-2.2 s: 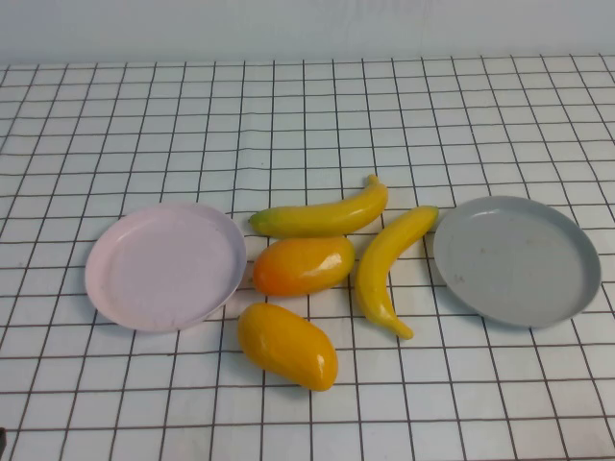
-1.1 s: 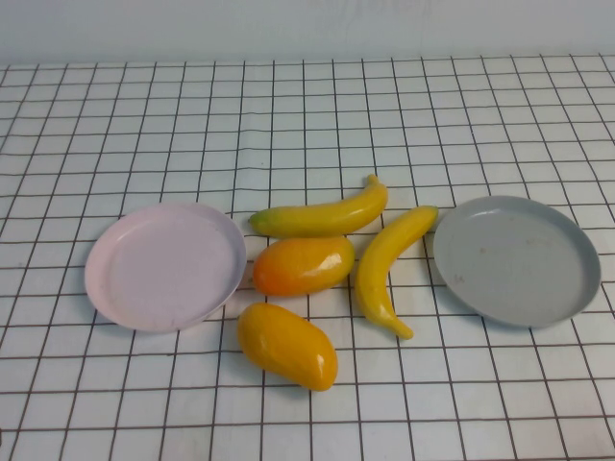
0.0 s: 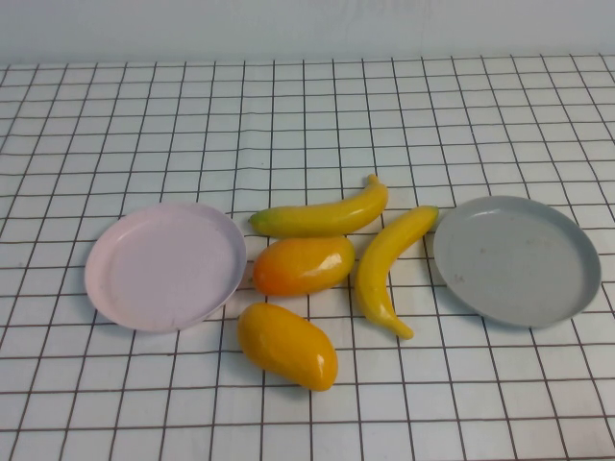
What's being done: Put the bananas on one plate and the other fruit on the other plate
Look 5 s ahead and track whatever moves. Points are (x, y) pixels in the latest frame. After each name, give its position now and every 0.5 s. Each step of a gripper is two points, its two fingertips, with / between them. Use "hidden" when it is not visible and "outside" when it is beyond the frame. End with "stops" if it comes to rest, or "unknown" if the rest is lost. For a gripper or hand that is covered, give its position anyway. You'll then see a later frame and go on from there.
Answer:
yellow mango: (287, 346) (287, 346) (287, 346) (287, 346) (287, 345) (289, 330) (257, 278) (112, 247) (129, 265) (147, 251) (149, 250)
robot's left gripper: outside outside (47, 282)/(78, 295) (267, 275)/(294, 347) (302, 335)/(299, 401) (313, 326)/(306, 385) (304, 233)/(325, 283) (97, 227)/(143, 241) (118, 227)/(165, 238) (202, 198)/(244, 236) (314, 225)/(329, 283)

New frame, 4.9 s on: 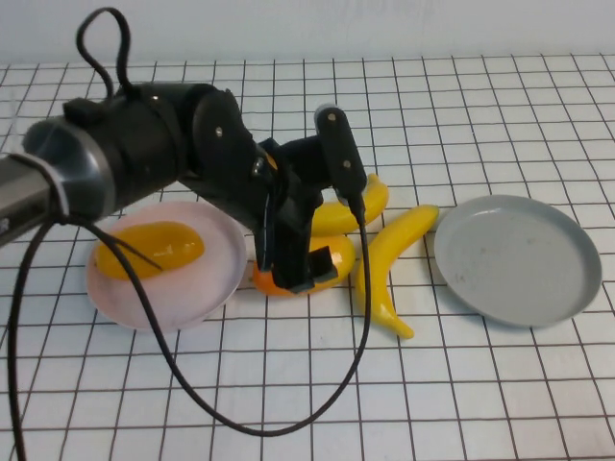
yellow mango: (149, 250) (150, 250) (150, 251) (150, 251) (141, 254) (131, 256) stops
orange-red mango: (304, 265) (299, 275) (276, 256) (196, 227) (184, 239) (192, 262) stops
robot's left gripper: (310, 213)/(326, 273) (314, 250)/(327, 304) (301, 243)/(320, 282) (181, 171)/(219, 201) (203, 225)/(244, 259) (193, 215)/(234, 249) (152, 121)/(184, 138) (125, 231)/(125, 231) (62, 261)/(62, 261) outside outside

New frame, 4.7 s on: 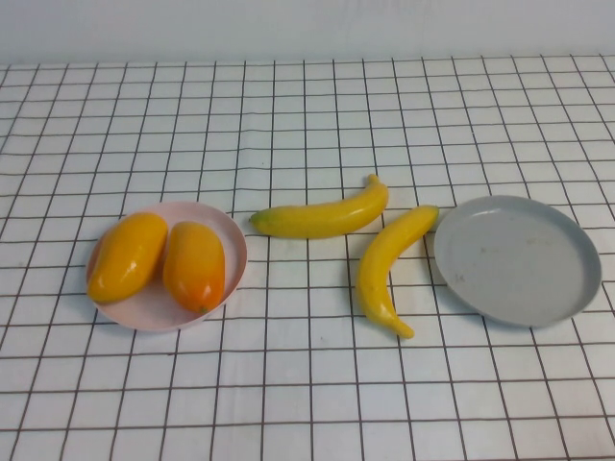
robot's right gripper: outside outside outside outside outside outside outside outside outside (459, 288)/(501, 270) (358, 278)/(396, 261)

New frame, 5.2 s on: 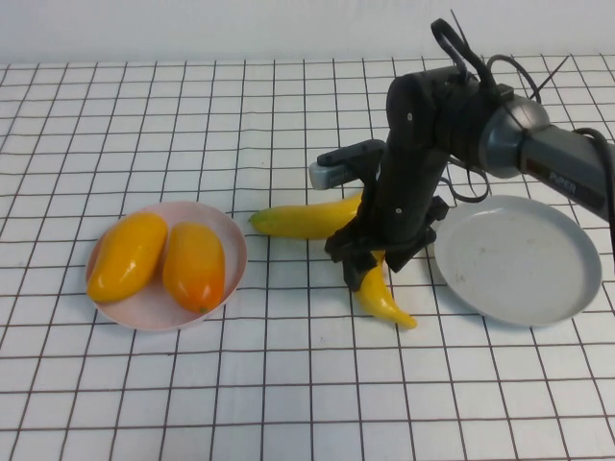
yellow mango: (128, 256) (128, 256) (128, 256) (128, 258) (129, 260) (129, 266) (130, 269) (128, 263) (127, 258) stops
orange-red mango: (193, 266) (193, 266) (193, 266) (194, 268) (194, 270) (195, 276) (196, 279) (194, 272) (193, 267) stops
yellow banana: (381, 259) (446, 199) (541, 216) (549, 230) (534, 237) (528, 245) (529, 248) (527, 243) (526, 240) (527, 237) (528, 234)
green-tipped banana: (325, 215) (310, 203) (307, 201) (307, 202) (307, 204) (308, 210) (310, 214) (323, 218) (363, 229) (418, 242) (473, 256)
robot's right gripper: (353, 281)/(388, 267) (396, 218)/(421, 206) (556, 258)/(582, 246) (510, 235)/(557, 222) (366, 155)/(408, 152) (332, 163)/(370, 166) (326, 173)/(364, 178) (323, 181)/(347, 186) (339, 118)/(364, 115) (463, 183)/(489, 168) (474, 211)/(496, 194)

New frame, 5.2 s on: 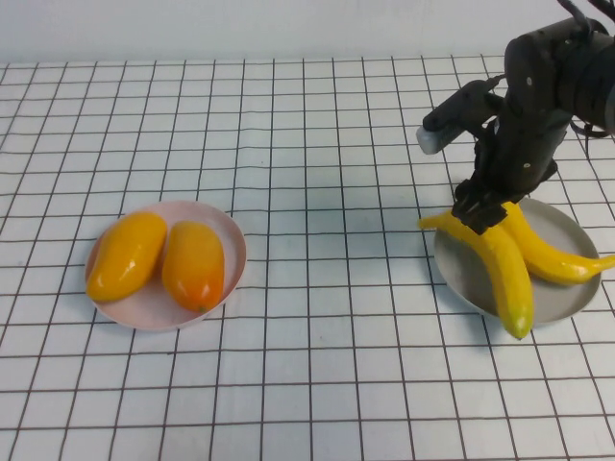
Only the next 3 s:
robot's right gripper: (477, 225)/(507, 200) (502, 159)/(507, 156) (587, 168)/(587, 168) outside outside outside outside

